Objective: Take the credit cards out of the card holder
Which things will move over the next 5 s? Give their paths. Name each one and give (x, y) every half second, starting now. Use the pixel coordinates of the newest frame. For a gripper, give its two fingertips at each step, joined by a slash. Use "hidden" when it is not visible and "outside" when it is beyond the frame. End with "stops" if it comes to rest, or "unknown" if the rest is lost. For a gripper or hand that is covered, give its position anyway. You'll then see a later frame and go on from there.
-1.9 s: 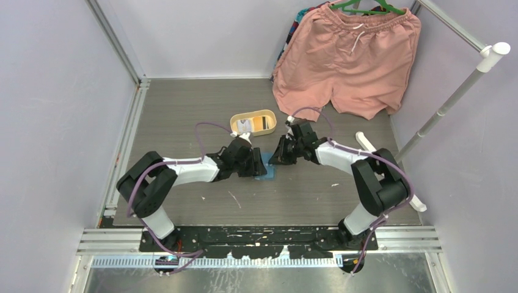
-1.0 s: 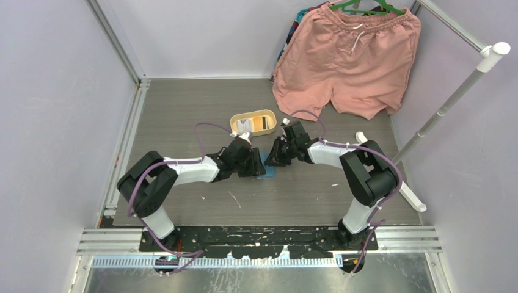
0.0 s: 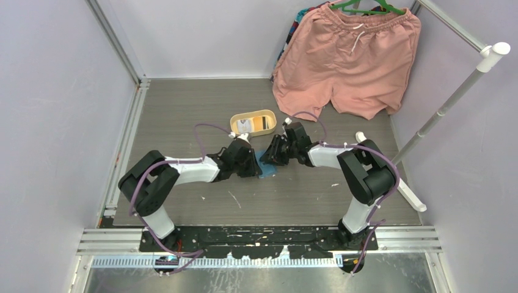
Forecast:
robot's right gripper: (260, 160)/(265, 162) (266, 158)/(272, 160) (263, 164)/(268, 164) (269, 160)/(274, 159) (270, 163)/(274, 163) (271, 161)/(273, 160) (272, 160)/(272, 160) (265, 162)/(265, 162) (266, 155)/(273, 153) (269, 159)/(274, 157) (271, 158)/(274, 157)

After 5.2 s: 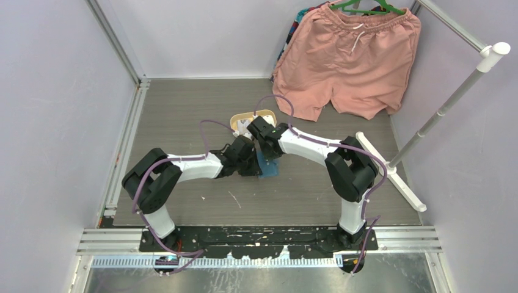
blue card holder: (268, 164) (268, 164) (268, 164) (268, 164) (268, 164) (268, 164) (267, 164) (265, 164) (262, 164) (258, 164) (256, 165)
robot's right gripper: (272, 157)/(273, 157) (270, 158)/(271, 158) (268, 159)/(268, 159) (268, 160)/(268, 160) (268, 161)/(268, 161) (268, 161)/(268, 161) (265, 161)/(266, 161) (261, 160)/(261, 160) stops

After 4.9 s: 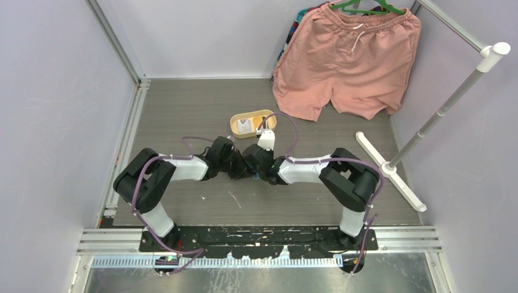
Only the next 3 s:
robot's left gripper: (253, 173)/(254, 172) (255, 172)/(255, 171) (254, 168)/(254, 167) (253, 164)/(254, 163) (246, 159)/(247, 158) (227, 170)/(243, 159) (213, 151)/(233, 147)
robot's right gripper: (259, 162)/(259, 162) (263, 165)/(263, 165) (264, 165)/(264, 165) (262, 163)/(265, 163) (261, 151)/(281, 151) (264, 146)/(284, 146) (256, 151)/(273, 155)

